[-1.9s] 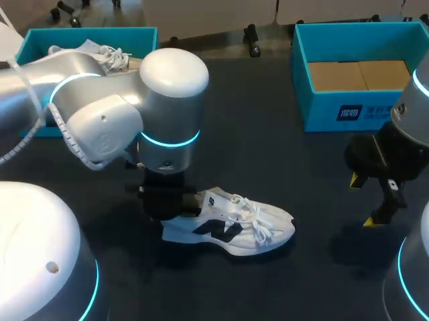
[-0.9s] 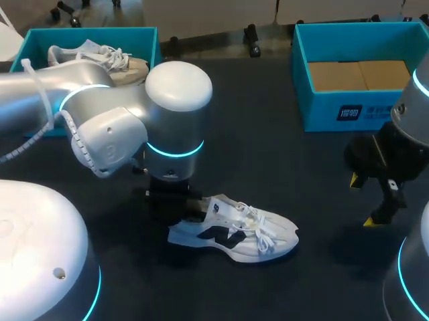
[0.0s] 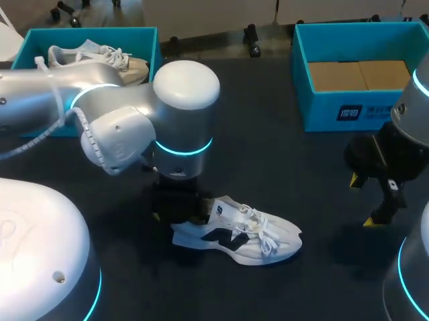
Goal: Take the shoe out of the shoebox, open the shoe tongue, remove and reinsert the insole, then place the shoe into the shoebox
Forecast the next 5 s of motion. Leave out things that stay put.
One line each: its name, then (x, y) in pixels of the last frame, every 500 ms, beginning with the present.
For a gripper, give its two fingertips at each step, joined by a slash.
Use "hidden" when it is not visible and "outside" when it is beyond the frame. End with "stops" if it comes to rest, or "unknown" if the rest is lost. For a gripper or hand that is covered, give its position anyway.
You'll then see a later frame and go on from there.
robot's left gripper: (188, 218)/(162, 216) (192, 210)/(152, 217) (166, 191)/(126, 206) (154, 179)/(119, 203) (142, 181)/(117, 213) (139, 183)/(122, 216) (134, 197)/(125, 227) (127, 202)/(121, 232) (128, 206)/(120, 236) (146, 205)/(137, 234) (160, 201)/(151, 231)

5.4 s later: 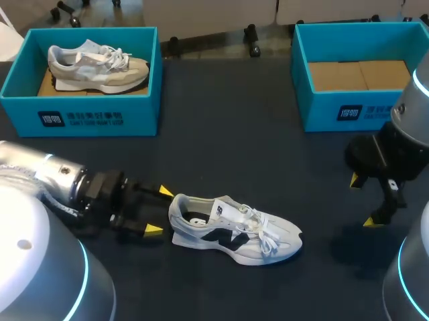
white sneaker with black logo: (235, 231) (235, 231) (235, 231) (235, 231) (235, 231) (235, 231) (232, 228) (231, 224) (234, 223) stops
robot's left gripper: (171, 200)/(162, 229) (181, 203)/(170, 232) (188, 206)/(178, 235) (194, 208)/(184, 237) (201, 211)/(191, 240) (205, 212)/(196, 241) (200, 211)/(194, 238) (198, 210)/(195, 237) (201, 211)/(199, 238) stops
robot's right gripper: (368, 225)/(356, 190) (368, 225)/(356, 190) (368, 225)/(356, 190) (368, 225)/(356, 190) (368, 225)/(356, 190) (368, 225)/(356, 190) (368, 225)/(356, 190) (368, 225)/(356, 190) (368, 225)/(356, 190) (368, 225)/(356, 190) (348, 212)/(349, 180)

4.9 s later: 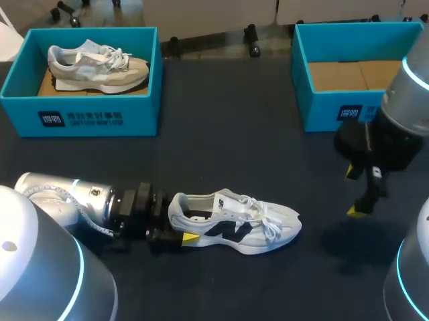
robot's right gripper: (354, 215)/(351, 182) (316, 206)/(333, 184) (291, 198)/(325, 188) (254, 196)/(298, 195) (240, 196)/(283, 193) (219, 193)/(261, 189) (205, 200)/(245, 194) (202, 208)/(240, 198) (210, 210)/(245, 197) (207, 211)/(242, 198) (221, 213)/(256, 201)

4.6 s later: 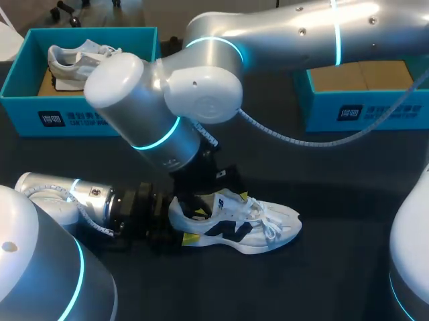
robot's right gripper: (209, 212)/(243, 199) (225, 213)/(260, 201) (224, 208)/(262, 203) (221, 214)/(257, 211) (230, 213)/(252, 211) (240, 210)/(253, 210) (248, 212)/(249, 212) (266, 212)/(268, 212) (281, 210)/(282, 210) (288, 219)/(289, 219) (292, 218)/(308, 222)

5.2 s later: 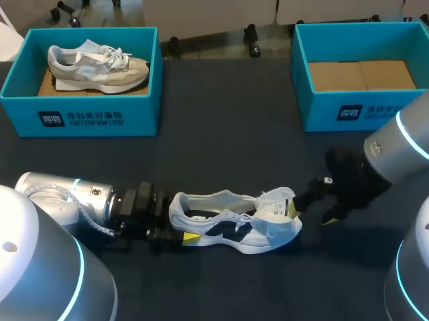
robot's right gripper: (293, 216)/(318, 221) (286, 202)/(320, 196) (283, 189)/(293, 180) (266, 181)/(266, 181) (247, 192)/(247, 192) (217, 195)/(217, 195) (204, 199)/(204, 199) (199, 208)/(199, 208) (204, 211)/(204, 211) (216, 214)/(216, 214) (223, 217)/(223, 217)

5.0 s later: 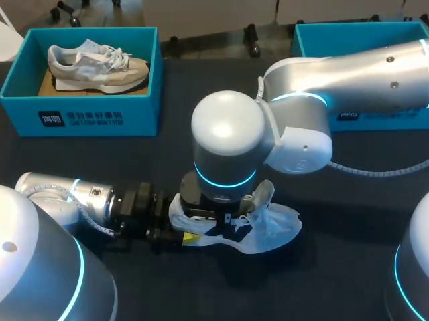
black insole: (226, 222) (226, 222) (226, 222) (226, 222) (225, 224) (225, 223) (225, 223) (226, 221) (226, 217) (225, 213) (221, 210)
robot's right gripper: (223, 217)/(223, 217) (229, 213)/(229, 213) (232, 217)/(233, 210) (233, 227)/(236, 213) (229, 233)/(231, 224) (225, 233)/(225, 232) (227, 225)/(227, 225) (229, 219)/(229, 218) (232, 212)/(232, 212) (235, 207)/(235, 207) (228, 212)/(228, 197)

